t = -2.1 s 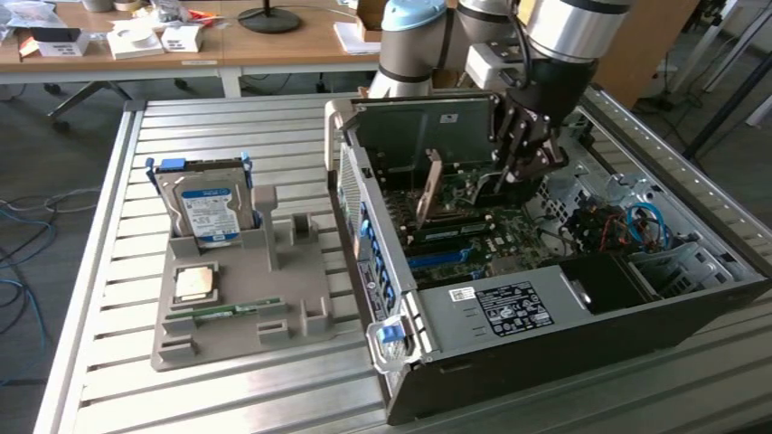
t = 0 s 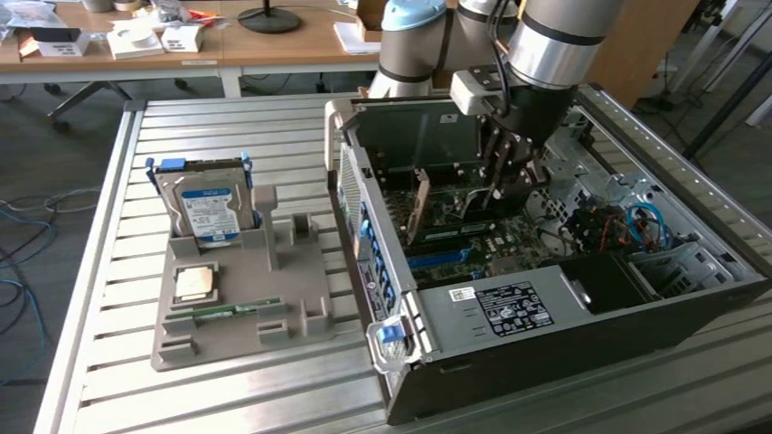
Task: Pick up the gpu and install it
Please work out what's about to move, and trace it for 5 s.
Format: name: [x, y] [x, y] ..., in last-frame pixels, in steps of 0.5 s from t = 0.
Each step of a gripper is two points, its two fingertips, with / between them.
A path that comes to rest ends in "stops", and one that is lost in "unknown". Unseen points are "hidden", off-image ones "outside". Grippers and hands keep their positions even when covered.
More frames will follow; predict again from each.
graphics card with metal bracket: [466, 205] [465, 205] [465, 208] [464, 210] [463, 211] [461, 213] [460, 215] [459, 216] [457, 218] stops
gripper: [485, 193]/[491, 202] [485, 194]/[490, 203] [484, 197]/[489, 206] [483, 199]/[489, 207] [482, 199]/[488, 208] [482, 201]/[487, 210] [481, 203]/[486, 212] [479, 205]/[484, 214] [477, 207]/[482, 216] stops

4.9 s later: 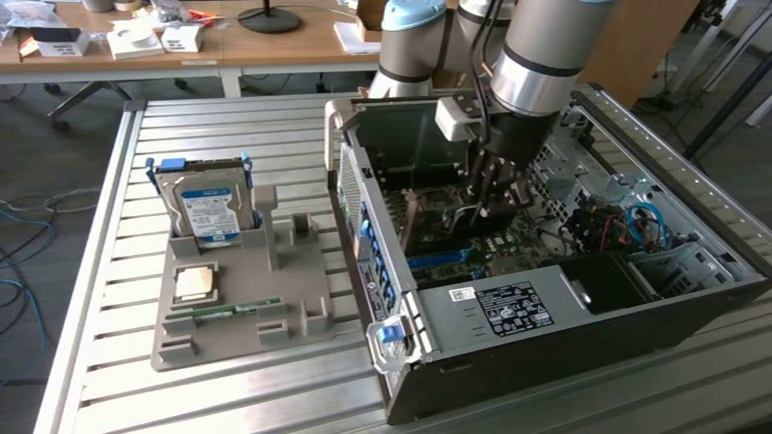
graphics card with metal bracket: [455, 222] [453, 223] [451, 224] [450, 226] [448, 228] [447, 228] [446, 229] stops
gripper: [473, 210]/[479, 219] [471, 212]/[476, 221] [469, 214]/[475, 223] [468, 216]/[473, 225] [466, 217]/[471, 226] [465, 218]/[470, 227] [464, 218]/[469, 227] [462, 220]/[467, 229] stops

